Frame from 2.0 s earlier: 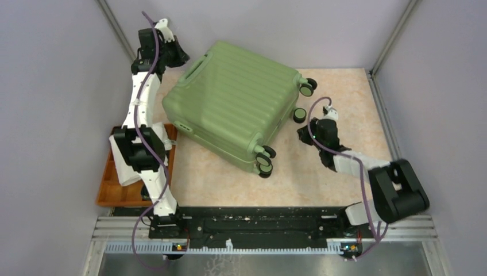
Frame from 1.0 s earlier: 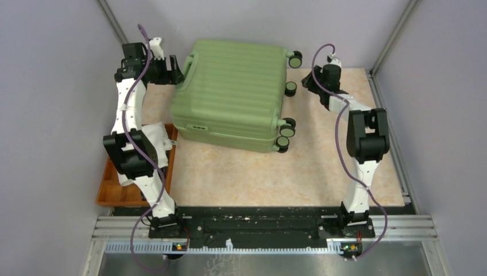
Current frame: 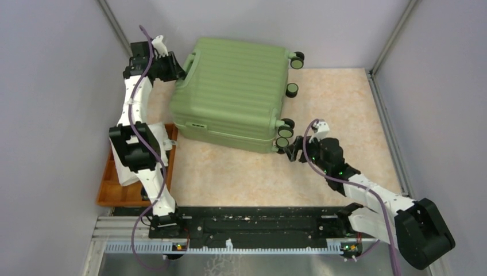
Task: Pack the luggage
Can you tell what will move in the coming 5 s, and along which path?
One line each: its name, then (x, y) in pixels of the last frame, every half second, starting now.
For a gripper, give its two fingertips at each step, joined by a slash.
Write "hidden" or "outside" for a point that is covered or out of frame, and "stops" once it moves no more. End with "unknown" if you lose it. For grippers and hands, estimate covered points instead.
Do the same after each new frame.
robot's right gripper: (285, 147)/(299, 144) (274, 151)/(285, 145) (270, 143)/(277, 138) (270, 143)/(277, 138) (273, 143)/(280, 138) (272, 143)/(279, 138) (278, 148)/(287, 142) (272, 142)/(279, 137) (274, 141)/(274, 141) (275, 142)/(275, 142) (275, 146)/(275, 145)

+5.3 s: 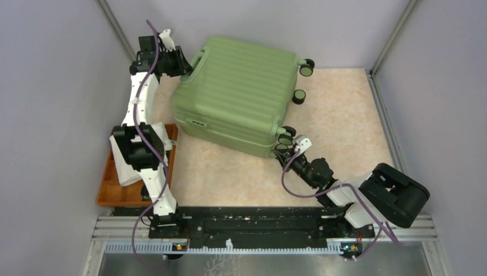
green hard-shell suitcase: (236, 96) (240, 102) (242, 105) (243, 108) (242, 109) (241, 104) (240, 99) stops
robot's left gripper: (188, 70)/(193, 69) (193, 73)/(198, 72) (198, 70)/(203, 69) (198, 69)/(204, 68) (195, 75)/(200, 74) (189, 83)/(193, 82) (184, 84)/(189, 84) (201, 73)/(201, 73) (181, 63)/(188, 64) (175, 91)/(188, 89) (184, 89)/(190, 87)
robot's right gripper: (273, 149)/(273, 149) (276, 160)/(276, 160) (263, 169)/(263, 168) (256, 171)/(261, 166) (294, 156)/(296, 157) (289, 115)/(291, 116) (296, 84)/(307, 88) (313, 140)/(323, 143) (288, 147)/(299, 143) (285, 140)/(291, 136) (288, 138)/(293, 135)

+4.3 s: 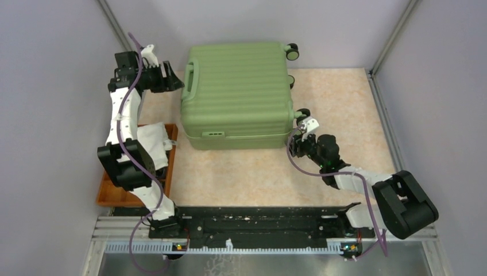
robot's left gripper: (171, 86)/(184, 84) (181, 88)/(189, 87) (184, 88)/(190, 86) (185, 86)/(190, 84) (187, 82)/(192, 80) (192, 77)/(197, 76) (191, 80)/(195, 78) (188, 78)/(192, 77) stops
robot's right gripper: (285, 141)/(293, 137) (286, 138)/(290, 136) (286, 138)/(291, 135) (287, 138)/(287, 138) (290, 142)/(290, 142) (286, 146)/(286, 146) (285, 151)/(285, 151) (269, 157)/(269, 157) (278, 156)/(281, 155) (276, 160)/(285, 155) (277, 154)/(278, 153)

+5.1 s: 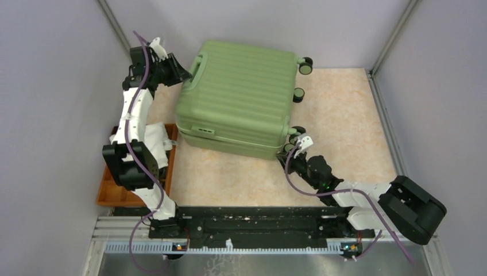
green hard-shell suitcase: (237, 99) (239, 98) (241, 98) (239, 100) (236, 101) (236, 101) (239, 101) (242, 101) (243, 101) (244, 102) (252, 105)
robot's left gripper: (187, 76)/(192, 75) (190, 74)/(195, 72) (190, 72)/(195, 71) (200, 61)/(200, 61) (180, 52)/(193, 51) (185, 79)/(195, 78) (191, 77)/(195, 77) (195, 72)/(200, 72) (195, 74)/(200, 74) (195, 76)/(200, 75) (204, 89)/(209, 89)
robot's right gripper: (276, 154)/(277, 154) (275, 155)/(280, 152) (279, 156)/(279, 156) (272, 163)/(273, 162) (267, 164)/(268, 164) (268, 164)/(268, 164) (268, 164)/(268, 164) (272, 164)/(272, 164) (270, 166)/(270, 166) (263, 164)/(264, 164) (228, 154)/(231, 152)

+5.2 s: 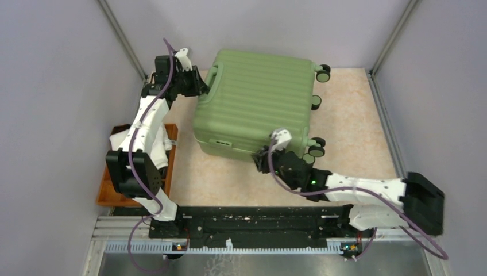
green hard-shell suitcase: (256, 107) (256, 104) (255, 103) (254, 102) (253, 101) stops
robot's left gripper: (204, 89)/(208, 88) (198, 98)/(203, 98) (173, 95)/(188, 99) (181, 116)/(192, 128) (184, 99)/(196, 112) (191, 113)/(199, 112) (196, 103)/(196, 103) (195, 99)/(195, 99) (194, 97)/(194, 97) (194, 95)/(194, 95) (195, 91)/(195, 91)
robot's right gripper: (252, 153)/(257, 151) (281, 135)/(286, 135) (297, 137)/(306, 137) (305, 147)/(315, 147) (307, 144)/(317, 145) (309, 145)/(318, 145) (309, 144)/(318, 144) (297, 139)/(307, 137) (297, 139)/(301, 138) (298, 138)/(298, 138) (294, 142)/(294, 142)

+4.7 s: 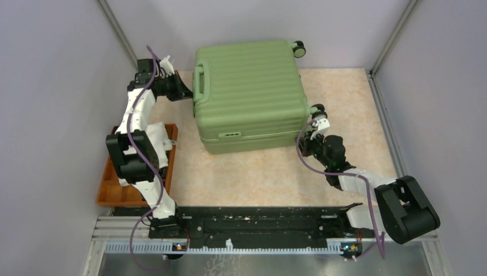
green hard-shell suitcase: (252, 97) (252, 99) (251, 99) (245, 95) (242, 93) (247, 96) (259, 101) (265, 102) stops
robot's left gripper: (194, 95)/(194, 95) (196, 88)/(196, 88) (198, 86)/(198, 86) (209, 82)/(209, 82) (160, 76)/(167, 74) (187, 94)/(190, 95) (197, 113)/(207, 117) (194, 107)/(205, 106) (207, 101)/(209, 100) (207, 96)/(209, 95) (207, 95)/(208, 95)
robot's right gripper: (296, 138)/(296, 138) (293, 144)/(293, 144) (280, 154)/(280, 154) (259, 151)/(260, 151) (267, 147)/(277, 147) (278, 138)/(288, 140) (298, 142)/(310, 145) (299, 149)/(313, 152) (302, 150)/(313, 152) (297, 149)/(308, 150) (297, 148)/(300, 148)

